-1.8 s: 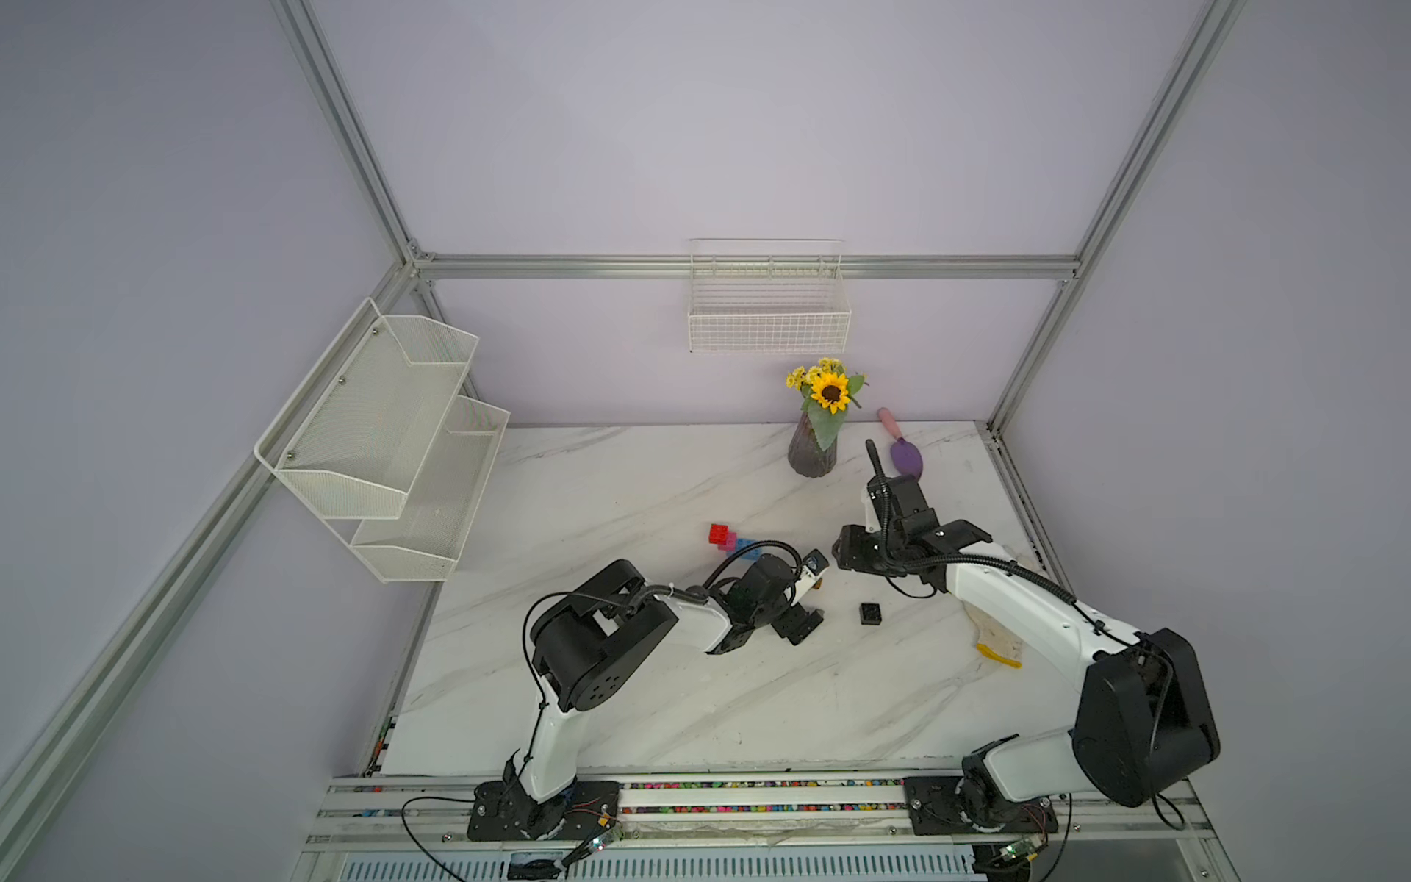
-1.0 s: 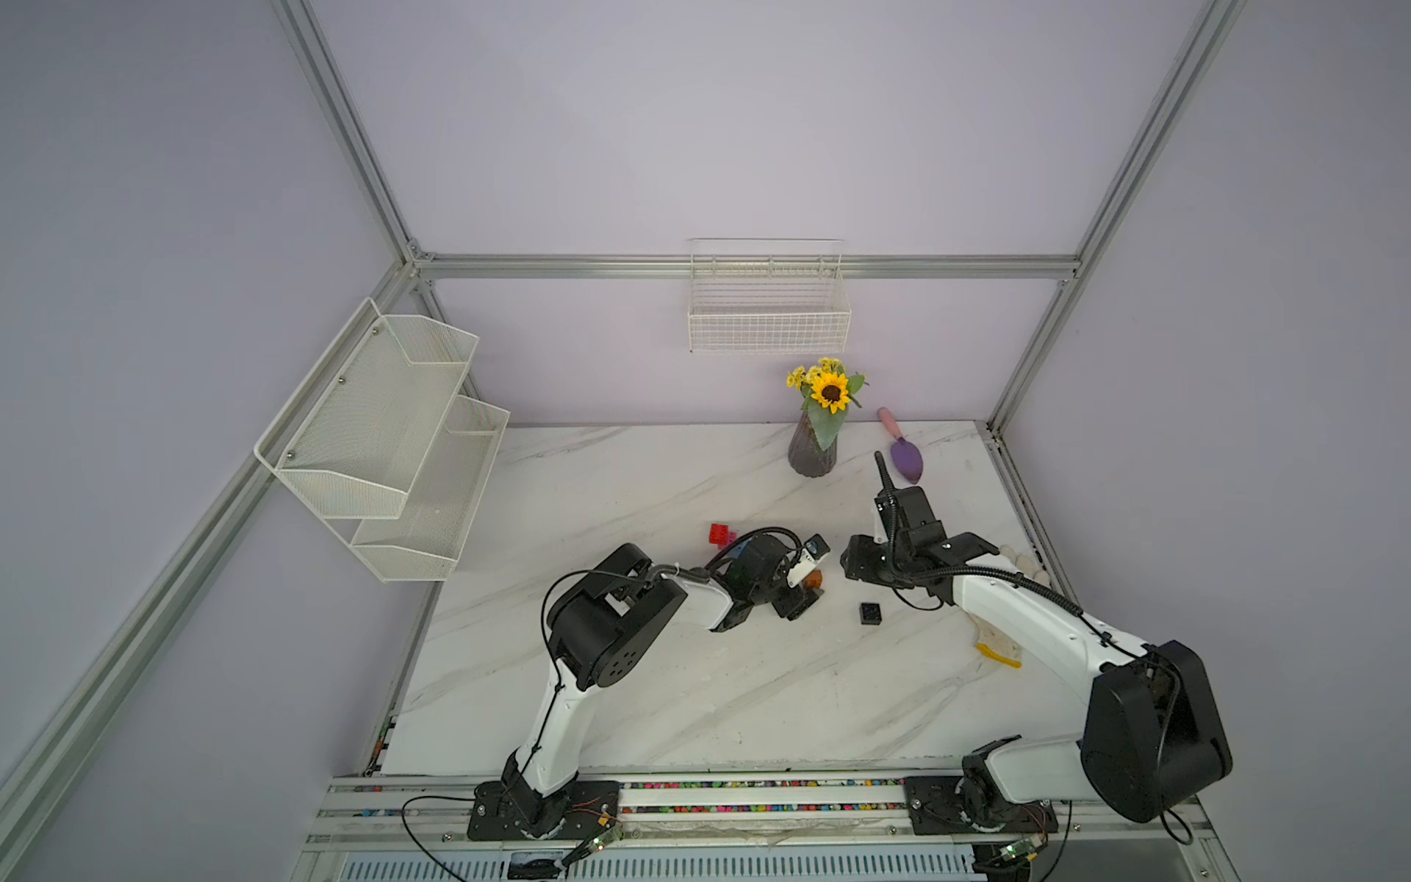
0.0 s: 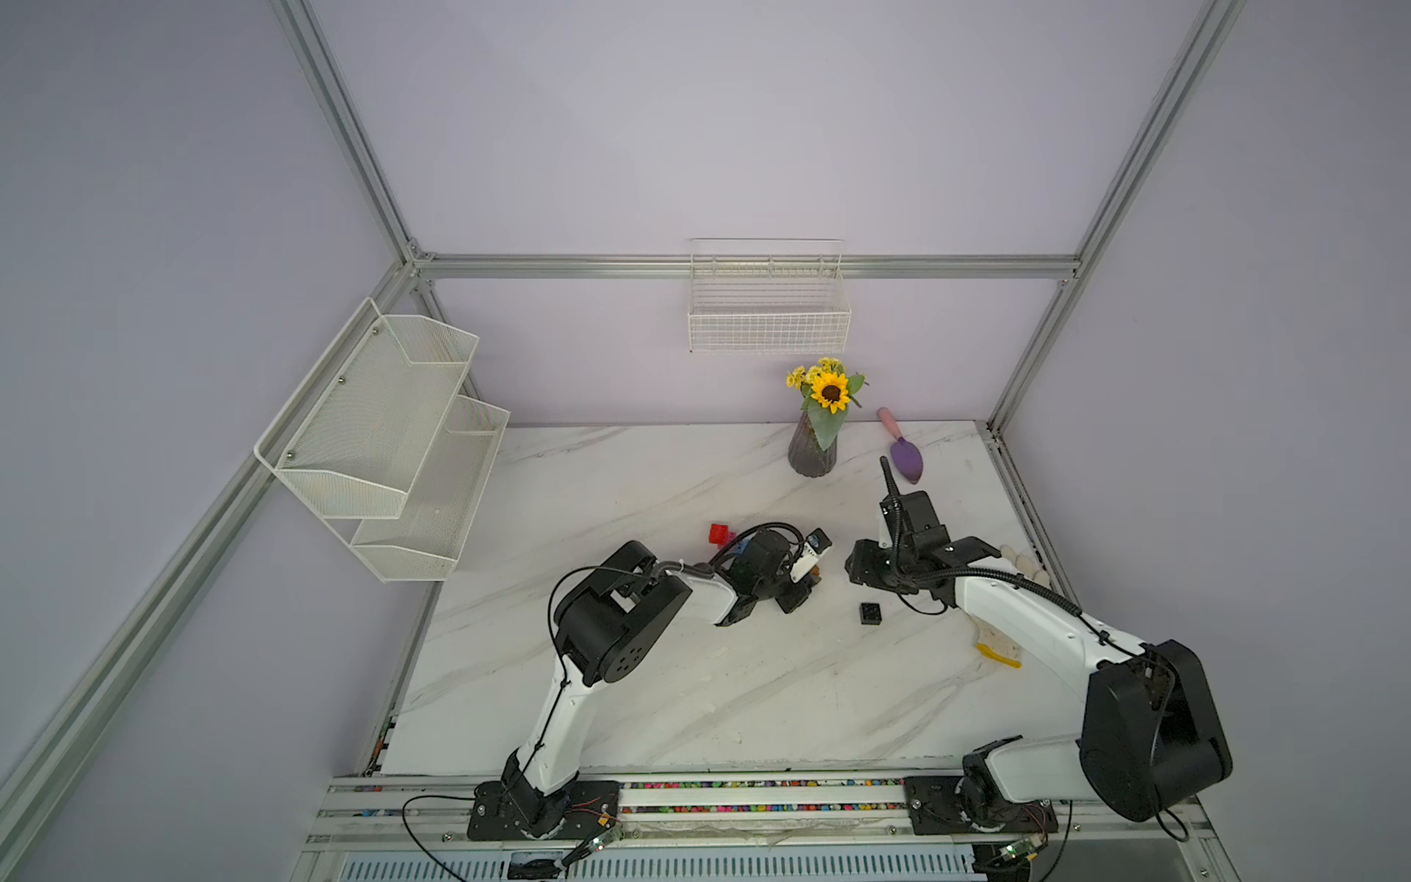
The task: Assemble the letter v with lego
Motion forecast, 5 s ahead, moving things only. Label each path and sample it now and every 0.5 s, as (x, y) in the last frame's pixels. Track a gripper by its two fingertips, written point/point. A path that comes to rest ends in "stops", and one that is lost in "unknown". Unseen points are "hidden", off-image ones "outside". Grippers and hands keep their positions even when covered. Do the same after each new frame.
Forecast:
orange lego brick: (814, 580) (816, 582) (828, 587) (841, 591) (853, 595) (855, 593) (860, 595) hidden hidden hidden (831, 580)
robot's left gripper: (808, 568)/(818, 583) (812, 586)/(823, 595) (824, 589)/(833, 594) (824, 585)/(841, 591) (824, 587)/(848, 599) (830, 587)/(860, 609) (845, 584)/(876, 606) (846, 586)/(872, 602) (849, 590)/(865, 599) (839, 601)/(853, 608) (838, 579)/(846, 580)
robot's right gripper: (847, 563)/(873, 570) (855, 565)/(881, 573) (856, 567)/(881, 576) (855, 569)/(882, 578) (855, 582)/(879, 590) (879, 580)/(906, 592) (890, 570)/(916, 585) (890, 569)/(915, 584) (891, 569)/(915, 585) (888, 570)/(912, 586) (878, 570)/(901, 584)

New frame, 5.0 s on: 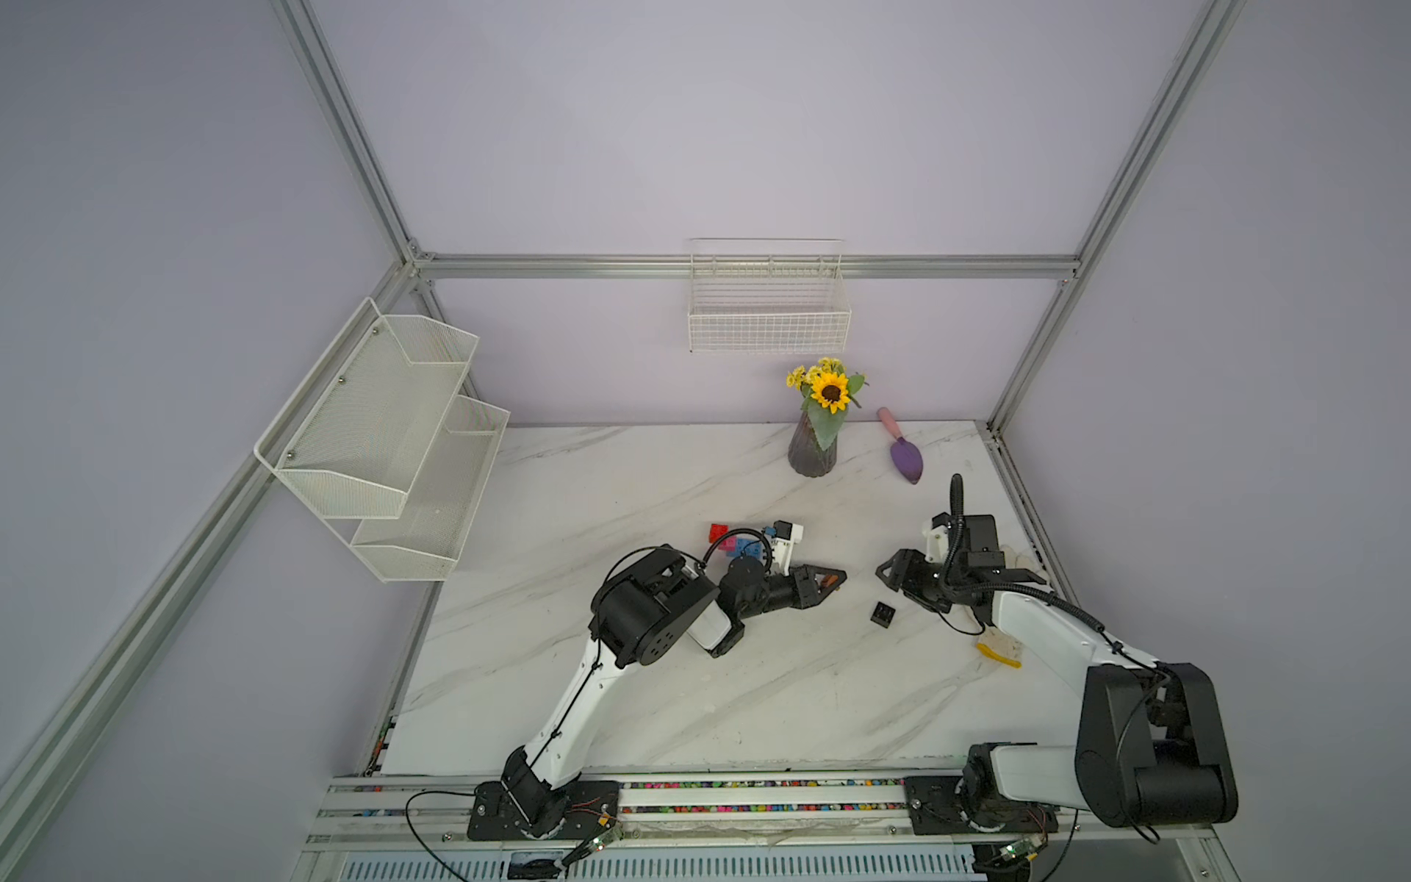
orange lego brick: (831, 580) (838, 595) (858, 600) (858, 600) hidden hidden hidden hidden (855, 602) (860, 617) (860, 620)
robot's left gripper: (838, 579)/(846, 580) (835, 578)/(851, 569) (830, 580)/(854, 569) (782, 593)/(827, 596) (753, 596)/(803, 610) stops
robot's right gripper: (878, 570)/(901, 584) (872, 567)/(894, 581) (866, 570)/(886, 581) (855, 577)/(879, 580) (847, 591)/(873, 591) stops

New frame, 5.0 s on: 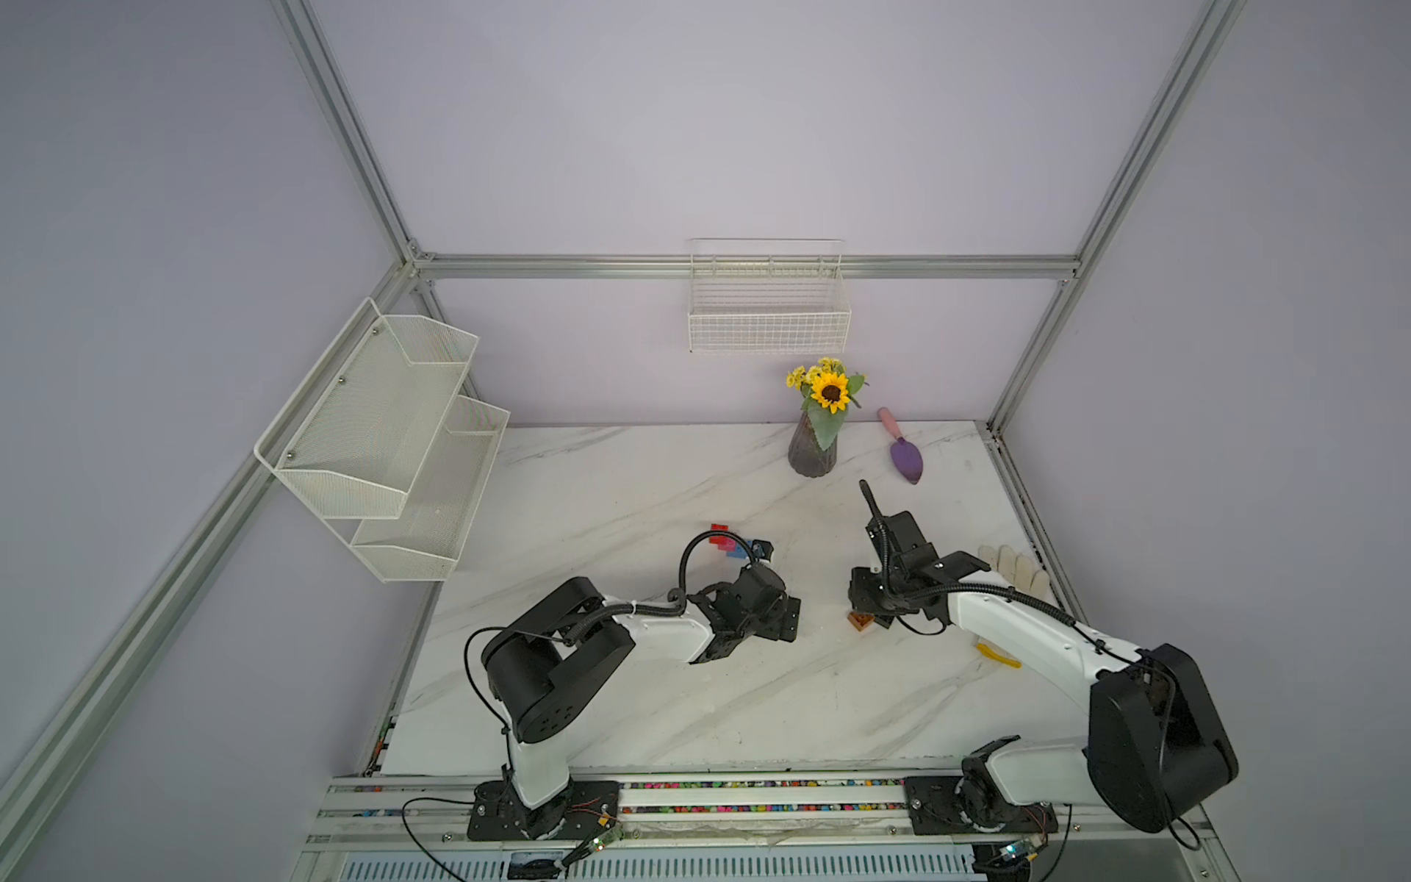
robot's left gripper: (745, 598)/(796, 610) (741, 602)/(792, 615) (743, 603)/(793, 617) (743, 603)/(793, 618) (743, 604)/(793, 618) (742, 603)/(792, 617) (734, 605)/(785, 618) (710, 582)/(761, 590) (695, 582)/(747, 589) stops
robot's right gripper: (849, 593)/(869, 595) (860, 622)/(878, 629) (860, 618)/(877, 627) (860, 614)/(875, 623) (860, 609)/(869, 614) (862, 608)/(864, 609) (868, 575)/(869, 575) (857, 533)/(858, 533) (851, 519)/(851, 518) (865, 517)/(866, 516) (862, 521)/(863, 520)

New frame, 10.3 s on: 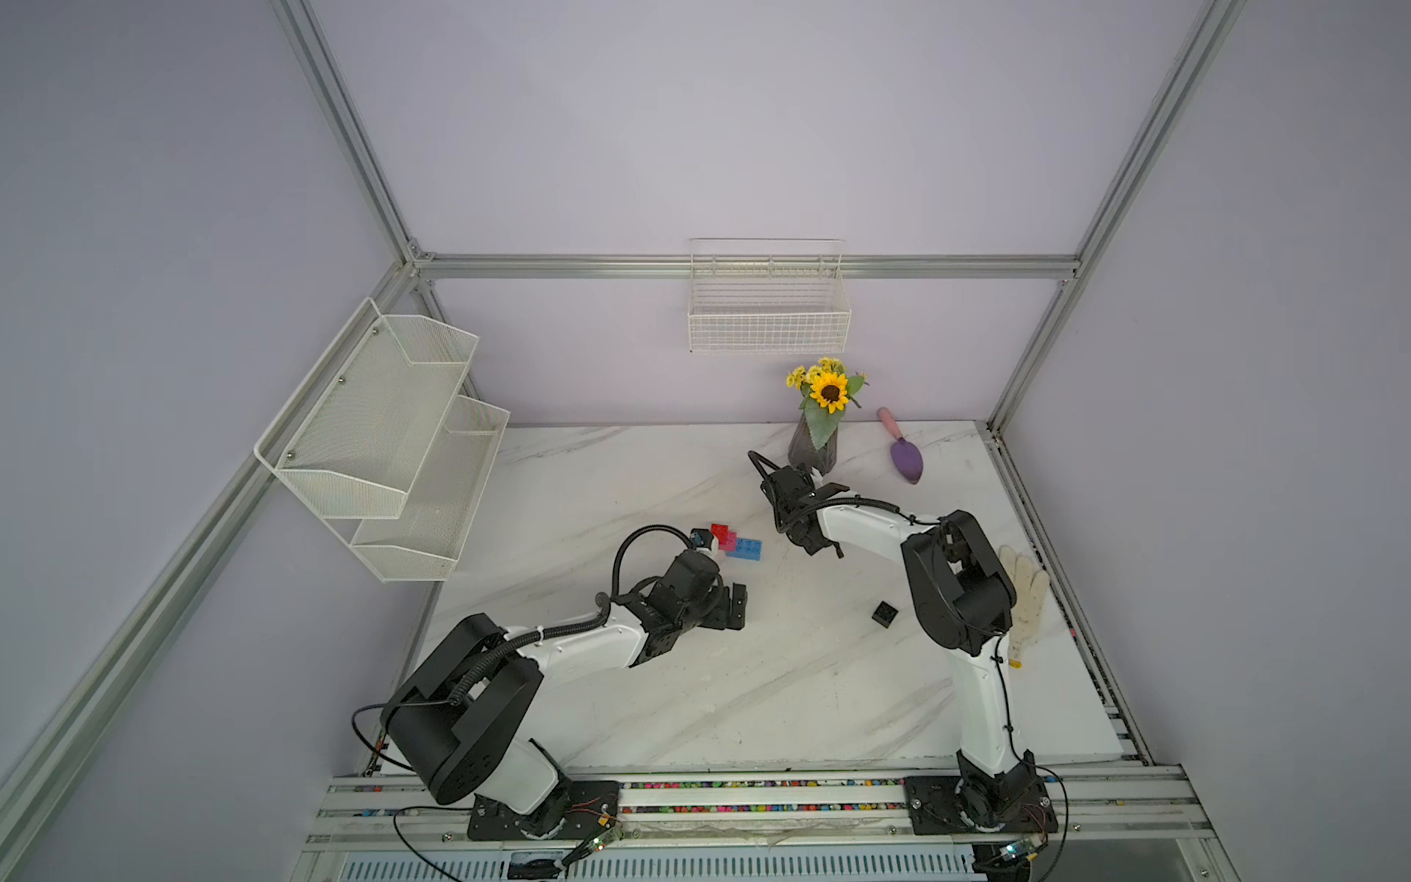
robot's right gripper: (845, 519)/(854, 513) (846, 540)/(855, 533) (841, 552)/(850, 546) (827, 562)/(843, 553) (807, 558)/(854, 548) (840, 572)/(895, 576) (860, 609)/(912, 632) (870, 605)/(913, 635) (873, 605)/(904, 625) (878, 608)/(897, 620) (868, 602)/(886, 609)

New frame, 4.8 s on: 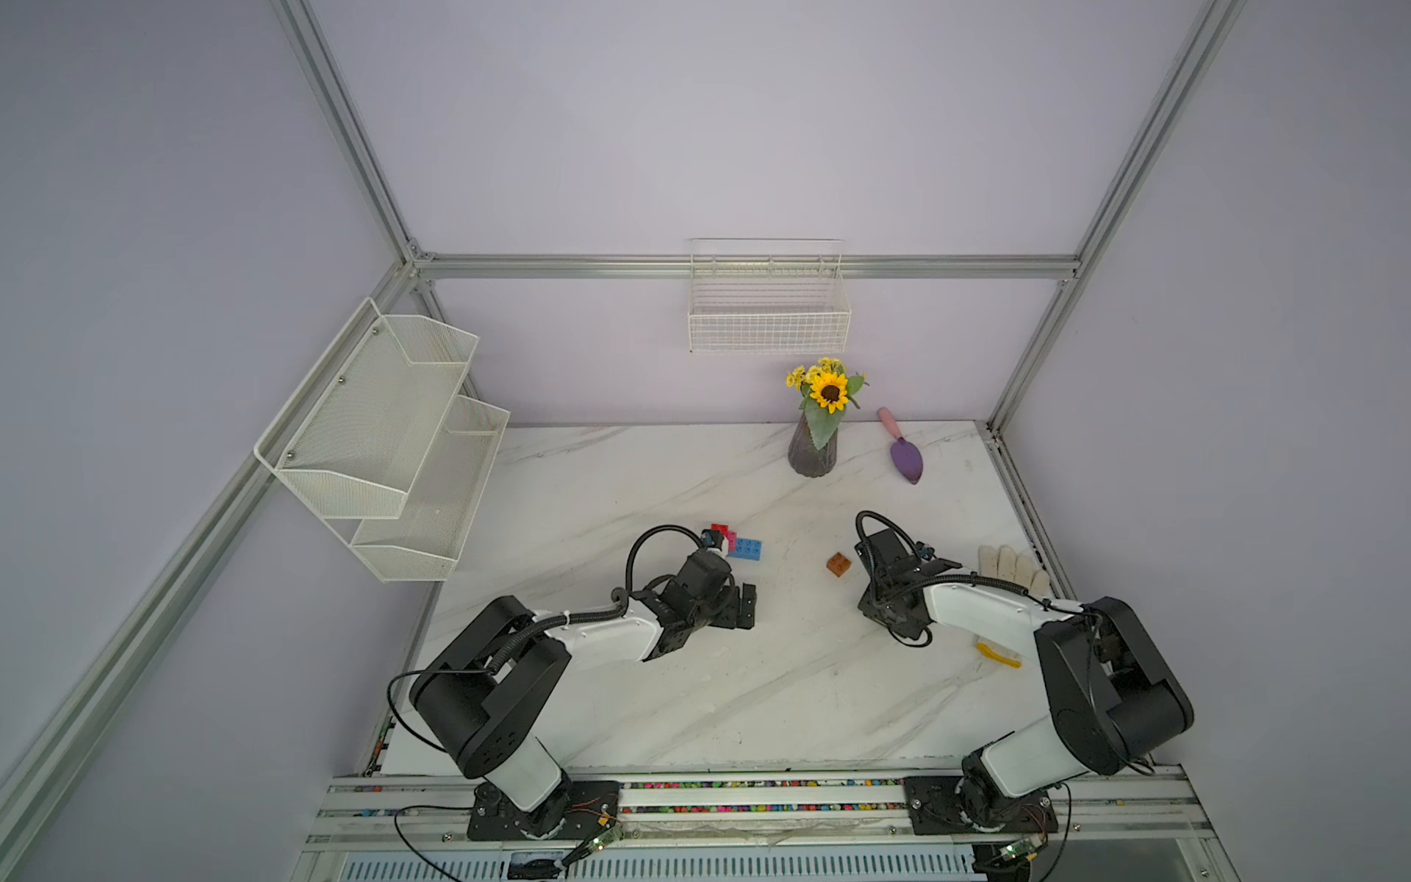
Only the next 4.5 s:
orange lego brick: (838, 564) (838, 564) (838, 564) (838, 564) (838, 564) (814, 573) (800, 577) stops
robot's left gripper: (705, 591)/(756, 598) (715, 587)/(764, 594) (727, 588)/(775, 596) (729, 595)/(776, 602) (725, 589)/(773, 596) (715, 592)/(764, 598) (703, 606)/(752, 610) stops
robot's right gripper: (879, 608)/(896, 618) (839, 548)/(856, 549) (828, 543)/(844, 539) (854, 548)/(871, 545) (848, 553)/(865, 550) (822, 571)/(837, 567) (801, 574)/(816, 569) (796, 549)/(810, 544) (788, 573)/(803, 568) (790, 583)/(805, 579)

